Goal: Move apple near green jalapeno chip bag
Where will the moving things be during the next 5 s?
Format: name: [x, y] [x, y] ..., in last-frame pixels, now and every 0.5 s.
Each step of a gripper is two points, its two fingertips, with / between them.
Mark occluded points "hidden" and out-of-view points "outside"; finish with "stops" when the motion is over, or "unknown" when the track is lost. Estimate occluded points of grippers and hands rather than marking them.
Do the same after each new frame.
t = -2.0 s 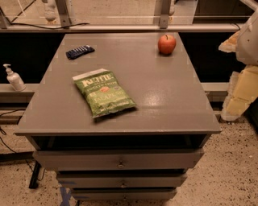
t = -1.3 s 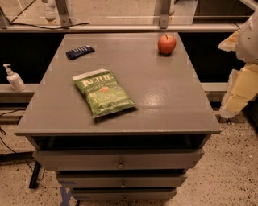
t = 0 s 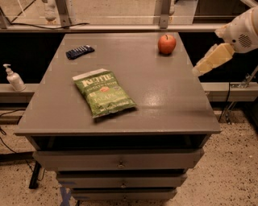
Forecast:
red apple: [167, 45] [167, 45] [167, 45] [167, 45] [167, 45] [167, 45] [167, 45] [164, 46] [166, 46] [166, 38] [161, 38]
robot gripper: [195, 73]/[216, 32] [186, 66]/[209, 32] [176, 60]/[199, 31] [165, 53]/[186, 31] [154, 47]/[174, 31] [155, 47]/[172, 32] [155, 48]/[170, 34] [157, 46]/[162, 39] [158, 48]/[164, 39] [159, 40]/[164, 32] [154, 39]/[159, 30]

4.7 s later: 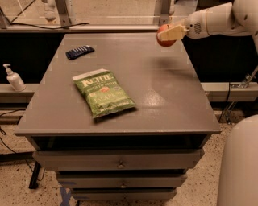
red apple: [166, 36] [159, 38] [151, 41] [145, 45] [140, 53] [136, 63] [137, 73] [136, 80] [133, 82] [131, 84] [132, 86]
robot gripper: [159, 37]/[164, 29] [151, 40]/[157, 31] [144, 42]/[149, 33] [137, 47]/[143, 37] [132, 55]/[138, 45] [129, 65]/[134, 55] [130, 76]/[135, 64] [130, 83]/[135, 71] [126, 86]/[131, 73] [124, 88]/[129, 75] [125, 89]/[130, 76]

